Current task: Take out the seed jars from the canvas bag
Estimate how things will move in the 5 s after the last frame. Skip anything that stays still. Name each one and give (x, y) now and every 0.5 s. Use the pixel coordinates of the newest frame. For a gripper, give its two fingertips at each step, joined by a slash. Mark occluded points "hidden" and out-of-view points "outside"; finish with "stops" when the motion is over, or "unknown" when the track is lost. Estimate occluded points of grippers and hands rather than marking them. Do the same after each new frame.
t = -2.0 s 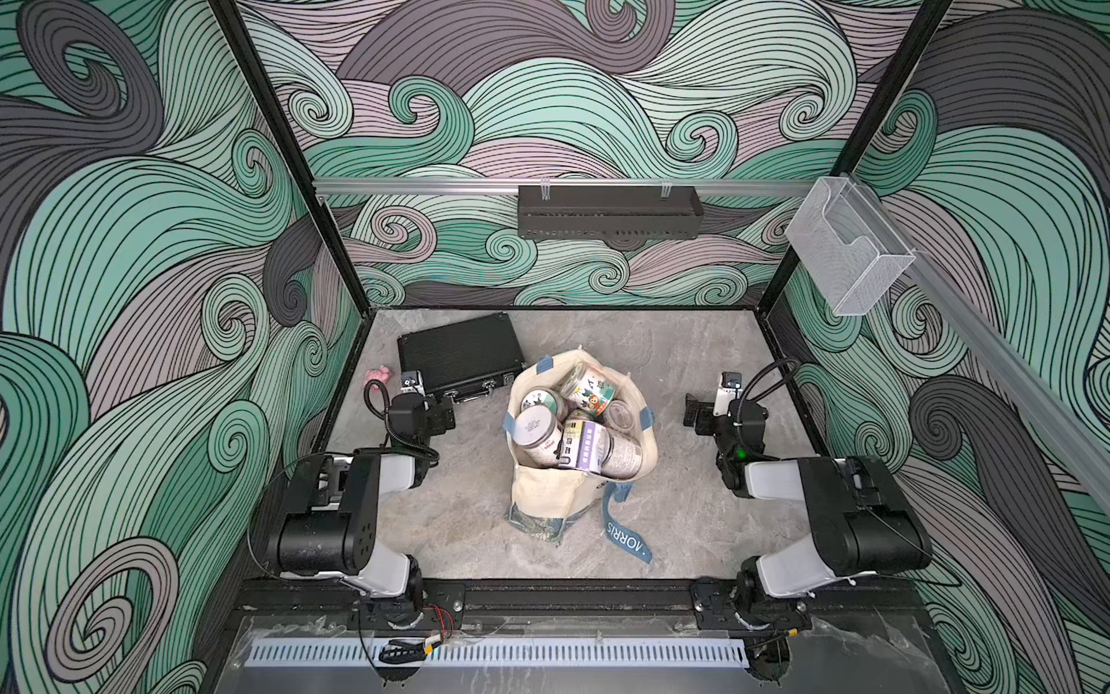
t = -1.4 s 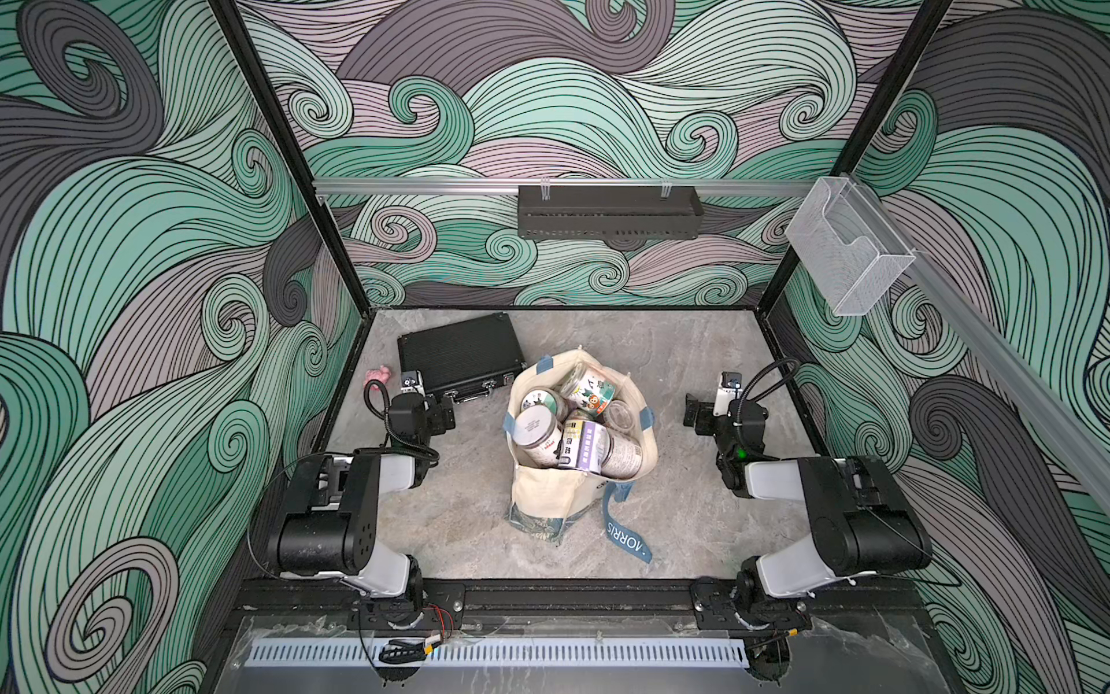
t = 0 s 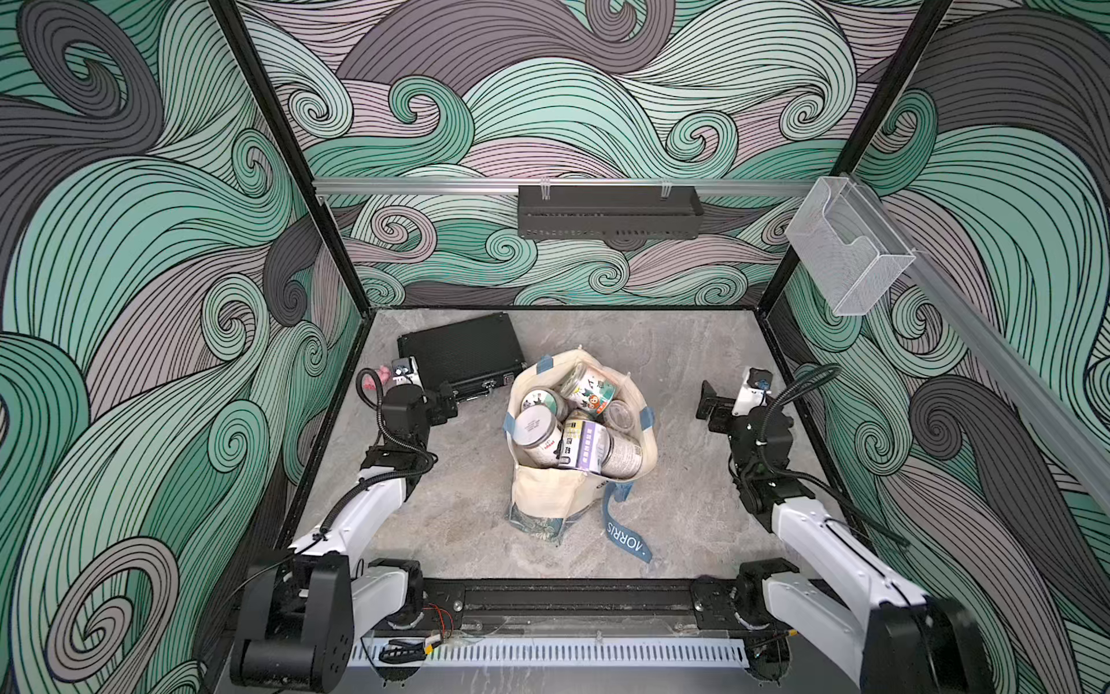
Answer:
robot's left gripper: (399, 394)/(444, 384) (416, 369)/(459, 358) (417, 385)/(460, 375) (455, 400)/(495, 394) (467, 412)/(506, 410) stops
robot's right gripper: (706, 384)/(753, 391) (736, 378)/(780, 392) (670, 397)/(696, 412) (609, 424)/(641, 429) (576, 432)/(614, 432) (565, 430)/(600, 429) (555, 430)/(585, 429) (563, 419)/(592, 420) (575, 386)/(597, 396) (585, 414)/(613, 421) (582, 440)/(615, 444)

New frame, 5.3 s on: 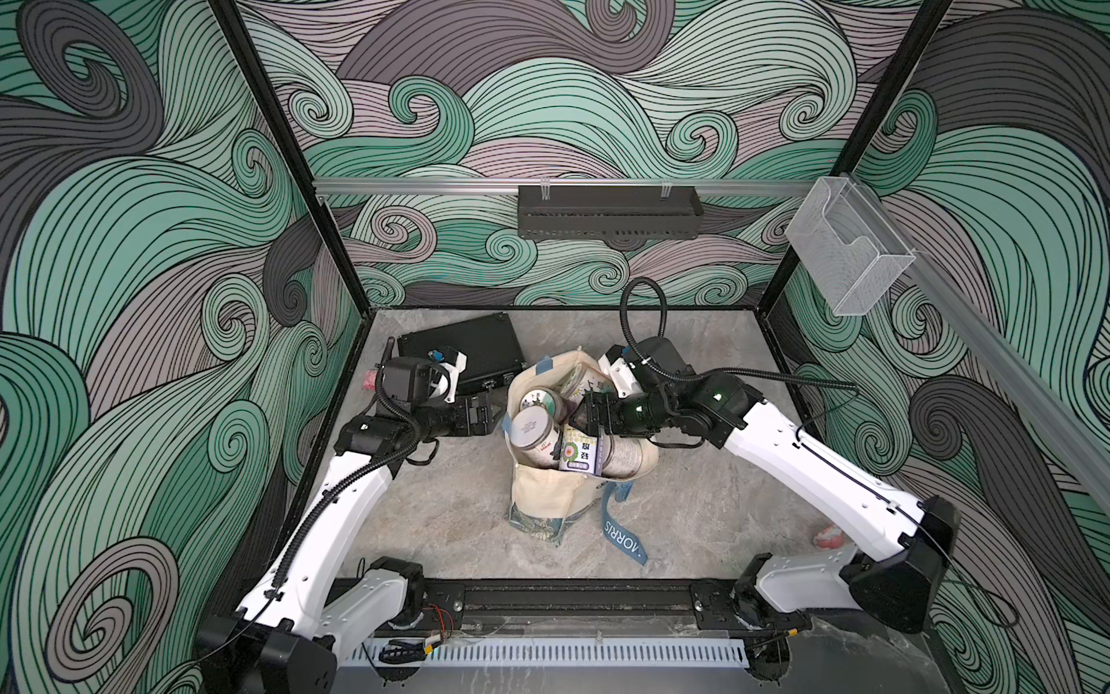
seed jar with purple label: (585, 451) (583, 454) (581, 456) (580, 459) (585, 446) (593, 405) (601, 374) (609, 370) (614, 371) stops
robot's left gripper: (466, 410)/(505, 409) (466, 410)/(505, 409) (466, 410)/(505, 409) (466, 410)/(504, 409) (459, 405)/(499, 405) (497, 395)/(534, 399) (550, 390)/(589, 396) (570, 380)/(609, 386) (577, 377)/(615, 384) (575, 382)/(614, 386) (588, 388)/(626, 395)
robot's right gripper: (569, 422)/(605, 425) (564, 425)/(598, 427) (557, 431)/(592, 432) (558, 437)/(591, 437) (568, 423)/(597, 426) (598, 361)/(614, 380) (607, 341)/(614, 367) (614, 338)/(620, 365) (622, 344)/(627, 371) stops

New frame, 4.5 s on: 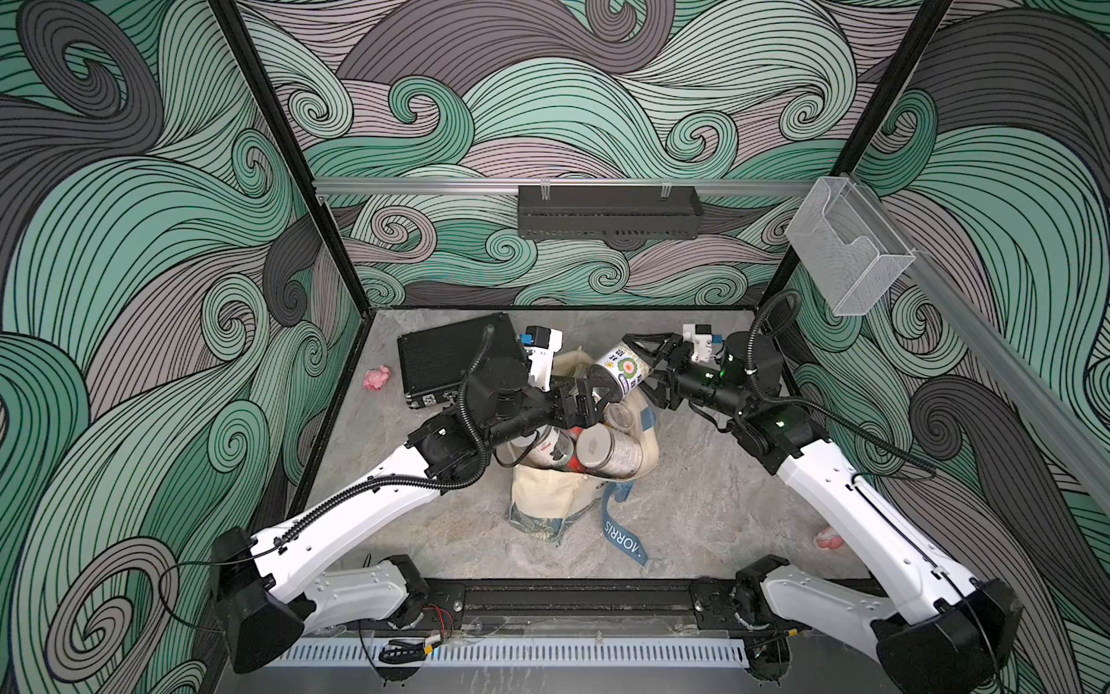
seed jar with purple label: (619, 373) (620, 374) (621, 375) (618, 379) (611, 385) (607, 389) (573, 384) (506, 376) (443, 378) hidden hidden
robot's left gripper: (575, 381)/(614, 386) (588, 389)/(626, 395) (590, 388)/(627, 395) (596, 391)/(631, 401) (589, 392)/(625, 399) (587, 393)/(616, 396) (572, 390)/(602, 392) (483, 395)/(518, 392) (418, 400)/(458, 391) (409, 418)/(446, 406) (414, 434)/(449, 426)
robot's right gripper: (625, 343)/(628, 370) (623, 343)/(626, 371) (624, 345)/(627, 373) (625, 346)/(628, 374) (612, 356)/(616, 384) (618, 358)/(621, 386) (615, 353)/(620, 391) (632, 370)/(652, 396) (632, 399)/(664, 415) (641, 415)/(677, 424) (642, 423)/(679, 428)

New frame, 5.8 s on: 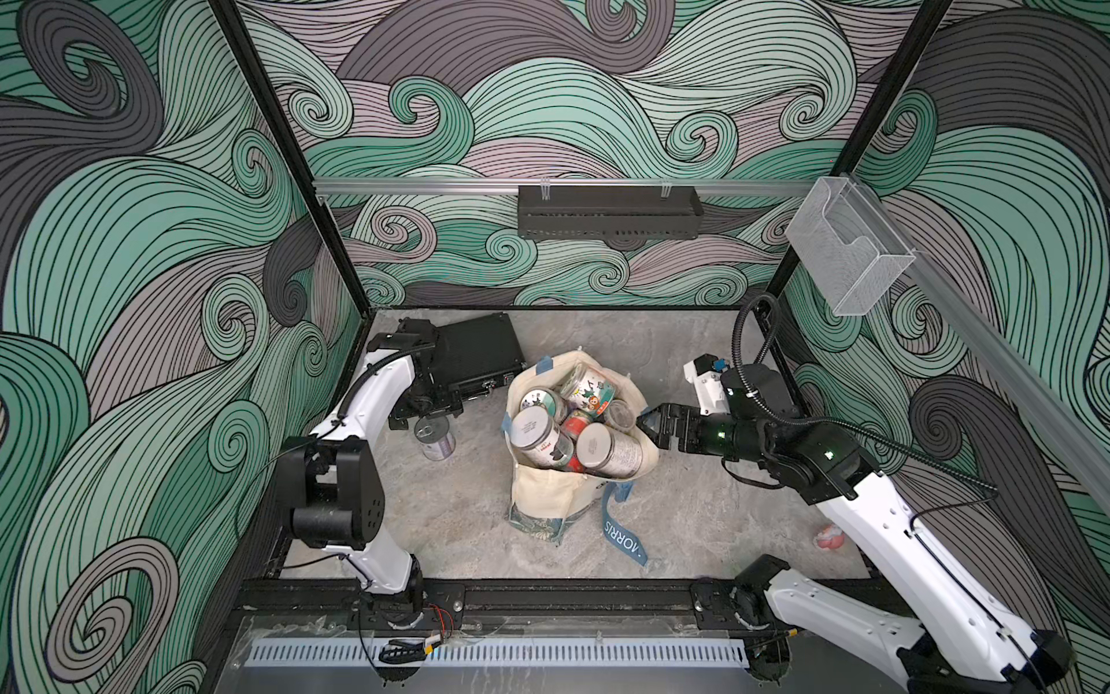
clear seed jar with white lid: (543, 439) (543, 439) (543, 439) (543, 439) (543, 439) (547, 436) (568, 429) (592, 421) (619, 422) (634, 423) (618, 421)
robot's left gripper: (409, 428)/(454, 416) (435, 410)/(477, 400) (454, 407)/(492, 402) stops
robot's right gripper: (637, 422)/(676, 427) (600, 421)/(639, 415) (548, 441)/(587, 409) (530, 449)/(565, 410) (520, 443)/(551, 408) (524, 433)/(554, 404) (537, 409)/(573, 381) (572, 429)/(603, 397) (603, 435)/(632, 396) (627, 434)/(656, 391) (608, 446)/(629, 394)

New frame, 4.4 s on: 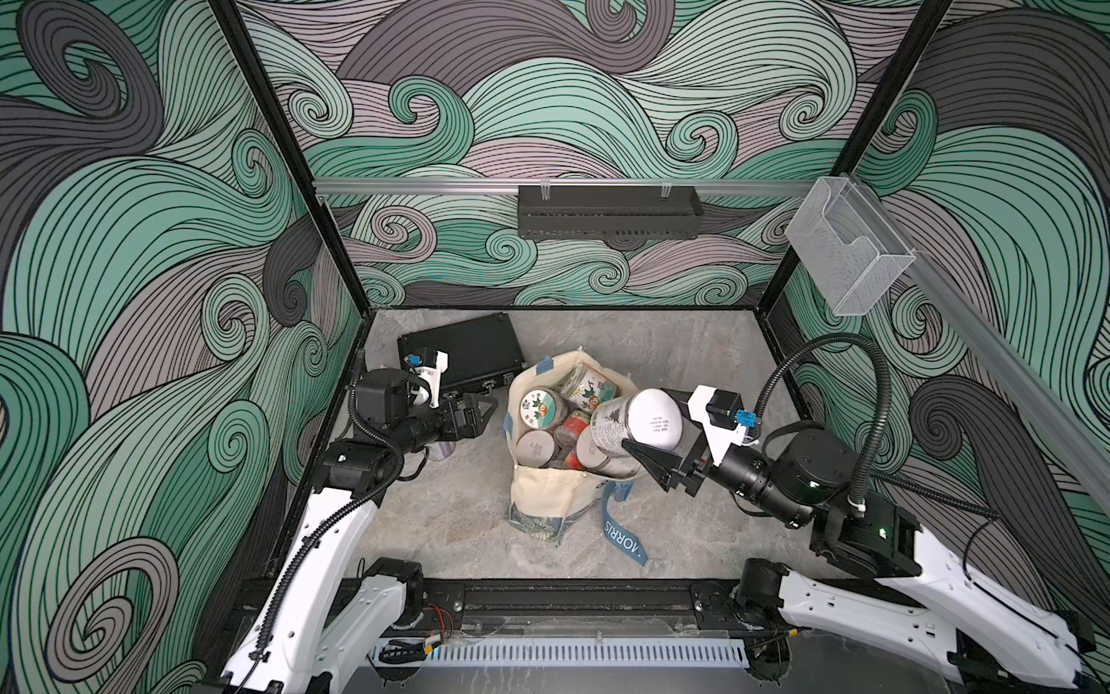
clear seed jar with white lid: (638, 423) (617, 422) (621, 420) (641, 417) (673, 411) (704, 406) (707, 402) stops
robot's left gripper: (458, 404)/(496, 403) (458, 404)/(496, 402) (458, 404)/(496, 403) (459, 403)/(497, 402) (461, 405)/(499, 403) (462, 405)/(499, 403) (462, 405)/(499, 403) (462, 405)/(499, 403) (462, 405)/(499, 403) (459, 388)/(497, 385) (458, 365)/(497, 359)
robot's right gripper: (625, 437)/(654, 394) (612, 440)/(636, 390) (604, 454)/(622, 399) (630, 402)/(670, 370) (695, 370)/(740, 369) (699, 381)/(736, 390) (700, 378)/(734, 390) (702, 375)/(741, 385) (715, 352)/(761, 364) (682, 353)/(724, 360) (630, 364)/(670, 356)

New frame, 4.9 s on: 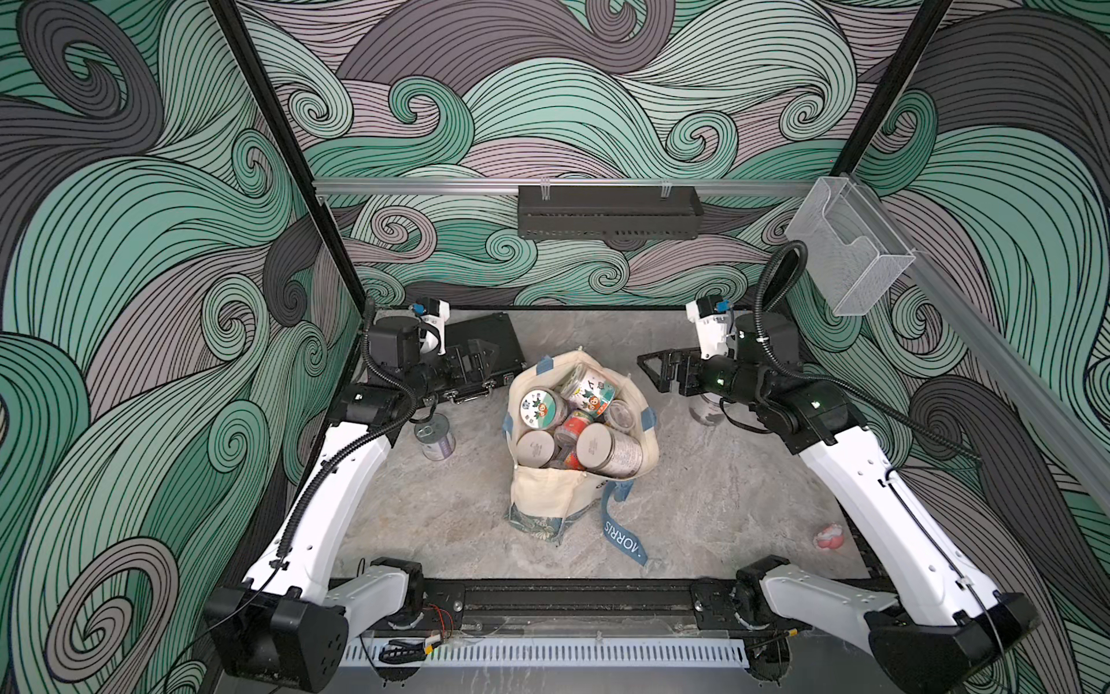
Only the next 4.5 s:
seed jar with colourful label and teal lid: (590, 390) (590, 390) (590, 390) (589, 394) (587, 396) (585, 394) (589, 387) (609, 385) (653, 382) (697, 380)
robot's left gripper: (457, 355)/(497, 350) (469, 371)/(506, 364) (478, 373)/(511, 365) (478, 373)/(511, 364) (479, 373)/(512, 364) (482, 373)/(515, 365) (483, 373)/(516, 365) (483, 373)/(516, 366) (485, 374)/(518, 367) (491, 376)/(525, 371)
robot's right gripper: (641, 360)/(680, 355) (589, 382)/(625, 362) (571, 404)/(603, 376) (572, 405)/(596, 380) (568, 404)/(594, 373) (570, 401)/(594, 375) (577, 396)/(604, 371) (595, 404)/(623, 377) (627, 403)/(660, 379) (677, 389)/(717, 382)

